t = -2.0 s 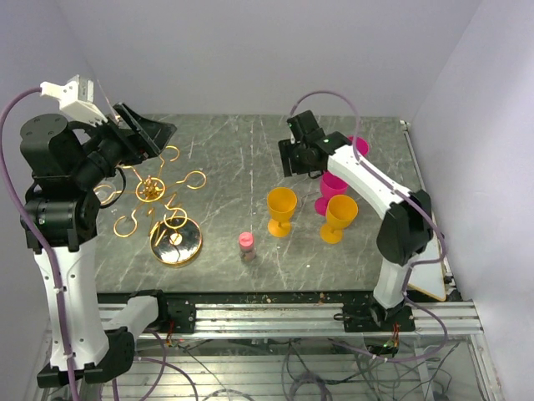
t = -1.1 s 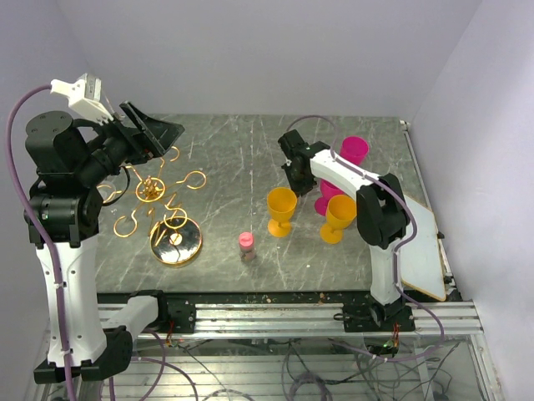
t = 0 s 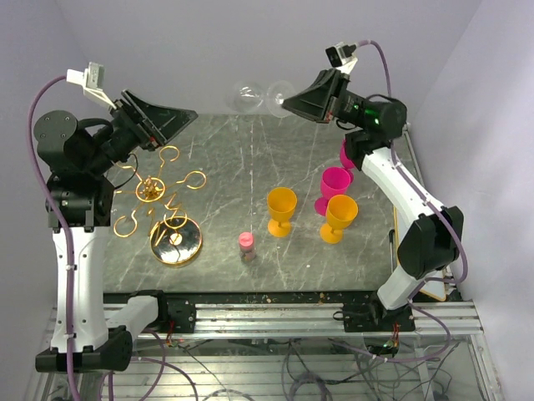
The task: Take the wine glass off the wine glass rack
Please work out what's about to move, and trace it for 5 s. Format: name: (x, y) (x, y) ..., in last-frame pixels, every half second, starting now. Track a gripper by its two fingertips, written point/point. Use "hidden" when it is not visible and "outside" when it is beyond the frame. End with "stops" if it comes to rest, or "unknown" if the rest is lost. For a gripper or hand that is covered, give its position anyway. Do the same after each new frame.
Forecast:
tall clear wine glass: (259, 99) (250, 105) (240, 116) (236, 121) (230, 123) (222, 122) (244, 149) (253, 178) (248, 190) (247, 198) (247, 200)
robot's left gripper: (185, 119)/(195, 114) (195, 113)/(195, 109) (205, 112)/(203, 110) (205, 127)/(201, 127) (199, 131)/(199, 131) (198, 124)/(198, 124) (227, 136)/(227, 136) (253, 164)/(253, 164) (260, 180)/(260, 180) (259, 190)/(259, 190) (252, 190)/(263, 191)
robot's right gripper: (283, 102)/(282, 102) (303, 107)/(302, 107) (287, 124)/(285, 124) (291, 117)/(289, 117) (292, 113)/(286, 114) (334, 108)/(317, 116) (333, 107)/(345, 111) (334, 116)/(352, 119) stops

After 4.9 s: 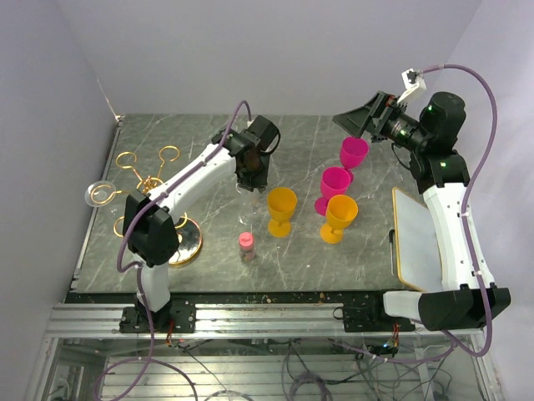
robot's left gripper: (254, 191)/(262, 192) (240, 148)/(266, 149) (142, 114)/(174, 106) (81, 158)/(107, 128) (73, 218)/(84, 187) (92, 212)/(99, 186) (99, 215)/(102, 193) (100, 215)/(103, 194) (100, 204)/(100, 197) (98, 201)/(98, 198) (96, 194)/(96, 193)
robot's right gripper: (335, 117)/(352, 119) (330, 120)/(348, 120) (312, 128)/(332, 124) (282, 150)/(304, 139) (277, 170)/(303, 150) (282, 168)/(311, 150) (284, 168)/(312, 149) (286, 168)/(315, 149) stops

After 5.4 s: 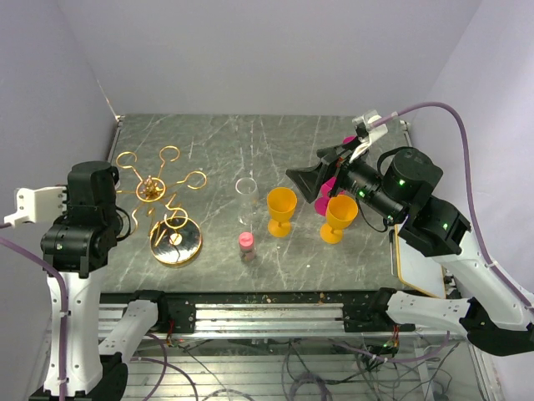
clear wine glass: (112, 193) (120, 185) (127, 175) hidden hidden (104, 119) (138, 87) (182, 79) (198, 92) (205, 101) (222, 99)
robot's left gripper: (97, 188)/(97, 188) (105, 179)/(105, 179) (112, 170)/(112, 170) (110, 158)/(110, 158) (97, 135)/(97, 135) (78, 105)/(78, 105) (120, 69)/(120, 69) (156, 70)/(156, 70) (157, 92)/(157, 92) (155, 98)/(155, 98) (170, 118)/(144, 108)
robot's right gripper: (288, 169)/(317, 150) (288, 169)/(317, 150) (288, 169)/(317, 150) (283, 169)/(312, 151) (275, 164)/(305, 147) (264, 156)/(294, 140) (258, 126)/(280, 117) (252, 111)/(259, 101) (246, 111)/(239, 104) (253, 118)/(238, 111) (256, 108)/(255, 107)

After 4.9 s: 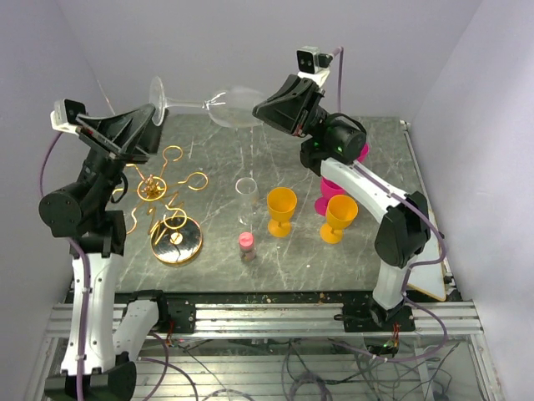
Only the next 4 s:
clear wine glass: (214, 105) (246, 88) (287, 145) (291, 167) (295, 173) stops
robot's left gripper: (164, 109)/(151, 104) (151, 134)/(144, 118) (144, 137)/(150, 119) (135, 139)/(145, 122) (134, 140)/(146, 124) (133, 141)/(145, 125) (120, 140)/(143, 129) (88, 140)/(126, 136) (75, 146)/(115, 140)
robot's right gripper: (255, 109)/(253, 108) (270, 82)/(270, 82) (288, 137)/(289, 138) (283, 158)/(285, 158) (288, 164)/(289, 165) (278, 160)/(302, 169) (291, 134)/(322, 147) (325, 148)/(360, 149) (385, 148)/(422, 144)

